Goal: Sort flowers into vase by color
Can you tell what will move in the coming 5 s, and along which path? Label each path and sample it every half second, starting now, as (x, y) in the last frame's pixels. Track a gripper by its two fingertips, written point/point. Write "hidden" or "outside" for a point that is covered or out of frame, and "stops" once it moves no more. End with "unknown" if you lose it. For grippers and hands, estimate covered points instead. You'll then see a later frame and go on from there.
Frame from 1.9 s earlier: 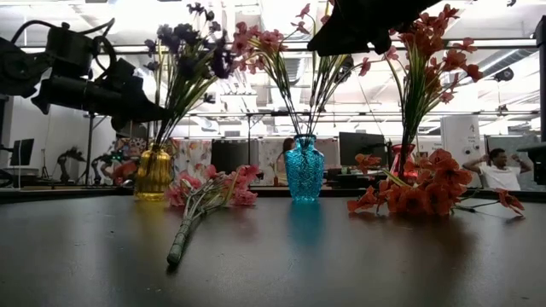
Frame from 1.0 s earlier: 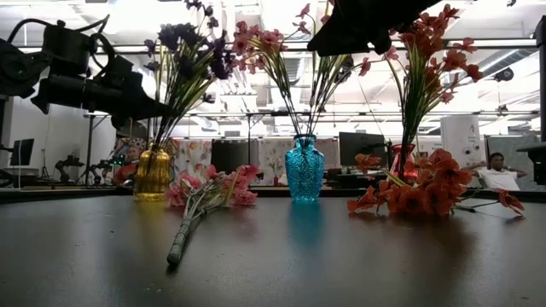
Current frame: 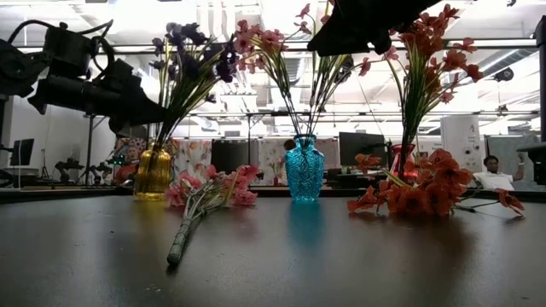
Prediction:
left gripper: (177, 117)/(165, 113) (159, 120)/(152, 121) (139, 96)/(139, 90) (120, 71)/(125, 59) outside outside outside outside outside outside outside
right gripper: (307, 47)/(318, 53) (308, 49)/(319, 55) (318, 65)/(326, 70) (327, 81)/(332, 85) (342, 99)/(346, 102) (355, 92)/(359, 96) (351, 81)/(352, 70) (349, 78)/(348, 62) (348, 65)/(348, 40) (379, 73)/(378, 48) (431, 103)/(427, 84)

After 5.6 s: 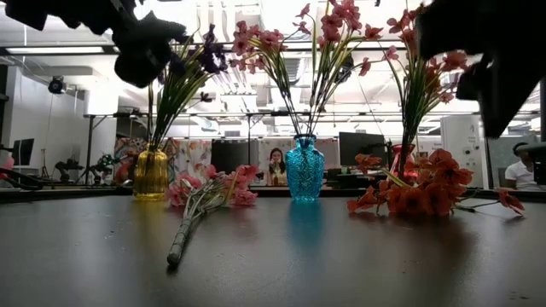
orange-red flower bunch: (428, 188) (428, 188) (428, 188) (429, 187) (430, 187) (431, 187) (374, 183) (341, 186) (339, 190) (337, 189) (330, 170)
left gripper: (187, 29)/(176, 38) (190, 26)/(180, 37) (194, 23)/(184, 36) (197, 20)/(186, 36) (198, 18)/(187, 36) stops
right gripper: (493, 138)/(486, 128) (466, 145)/(477, 143) (439, 151)/(467, 159) (421, 160)/(457, 170) (418, 171)/(446, 176) (415, 183)/(436, 182) (391, 186)/(400, 182) (379, 182)/(379, 178) (384, 196)/(373, 189) (372, 213)/(365, 203) (365, 194)/(362, 188)

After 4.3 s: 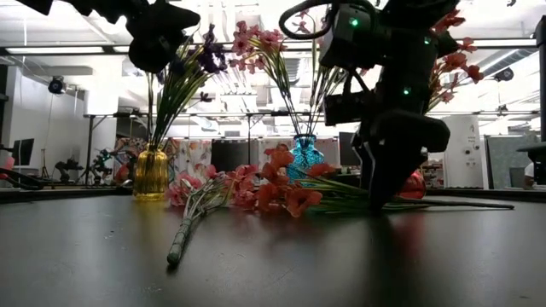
orange-red flower bunch: (339, 190) (334, 188) (324, 143) (358, 26) (363, 15) (367, 5) (369, 9) (376, 10) (368, 10) (352, 12) (326, 17)
left gripper: (200, 18)/(188, 36) (200, 18)/(188, 36) (200, 18)/(188, 36) outside outside outside outside outside outside outside (344, 11)/(335, 11)
right gripper: (375, 213)/(366, 202) (366, 211)/(363, 205) (363, 169)/(360, 163) (346, 30)/(341, 24) outside outside outside outside outside outside outside

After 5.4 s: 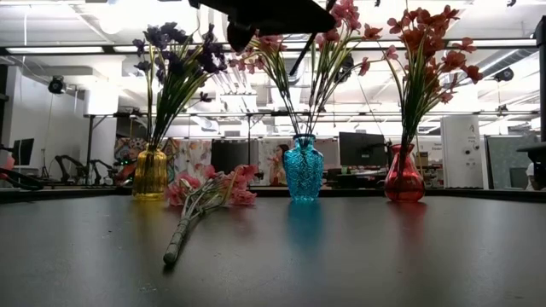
orange-red flower bunch: (324, 19) (326, 16) (327, 14) (345, 14) (375, 16) (392, 18) (392, 21) (392, 23) (393, 33) (394, 39) (395, 40)
left gripper: (336, 22)/(328, 23) (341, 15)/(332, 17) (347, 7)/(335, 10) (319, 7)/(309, 6) (270, 12)/(265, 3) (237, 19)/(236, 5) (231, 29)/(232, 16) (224, 39)/(227, 27) (221, 43)/(224, 32) stops
right gripper: outside outside outside outside outside (388, 16)/(394, 15) (386, 30)/(393, 30) (384, 45)/(391, 46) (385, 63)/(394, 62) (387, 69)/(396, 68) (388, 70)/(397, 69)

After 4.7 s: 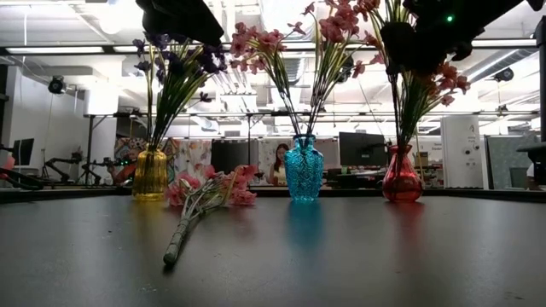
orange-red flower bunch: (395, 40) (395, 40) (395, 40) (396, 42) (396, 44) (397, 46) (396, 47) (395, 48) (396, 49) (398, 51) (400, 53)
left gripper: (220, 44)/(224, 33) (220, 44)/(224, 33) (220, 44)/(224, 33) (219, 45)/(222, 34) (218, 46)/(221, 34) (217, 47)/(220, 35) (217, 47)/(221, 35) (221, 48)/(224, 35) (241, 41)/(246, 28) (269, 26)/(271, 15) (303, 15)/(295, 10)
right gripper: (388, 70)/(397, 69) (388, 70)/(397, 69) (386, 71)/(399, 69) (383, 66)/(404, 65) (380, 62)/(409, 61) (378, 58)/(413, 58) (381, 62)/(412, 61) (381, 67)/(410, 66) (380, 66)/(409, 66) (384, 52)/(415, 54) (392, 31)/(424, 34)

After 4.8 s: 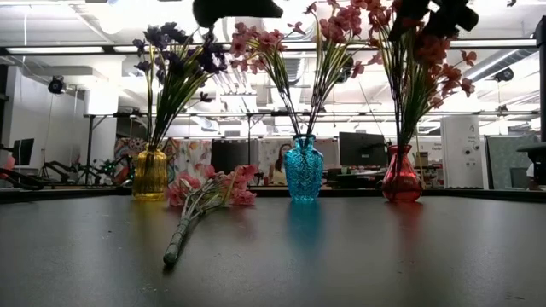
orange-red flower bunch: (399, 53) (400, 53) (402, 54) (405, 55) (413, 56) (428, 60) (443, 66) stops
left gripper: (282, 14)/(277, 9) (335, 15)/(322, 12) (365, 24)/(347, 24) (407, 41)/(389, 46) (417, 60)/(402, 66) (418, 77)/(406, 80) (432, 81)/(418, 83) (452, 77)/(431, 80) outside (193, 150)/(158, 153) (206, 193)/(173, 192)
right gripper: (390, 39)/(421, 41) (395, 20)/(428, 23) (398, 10)/(431, 13) outside outside outside outside outside outside outside outside

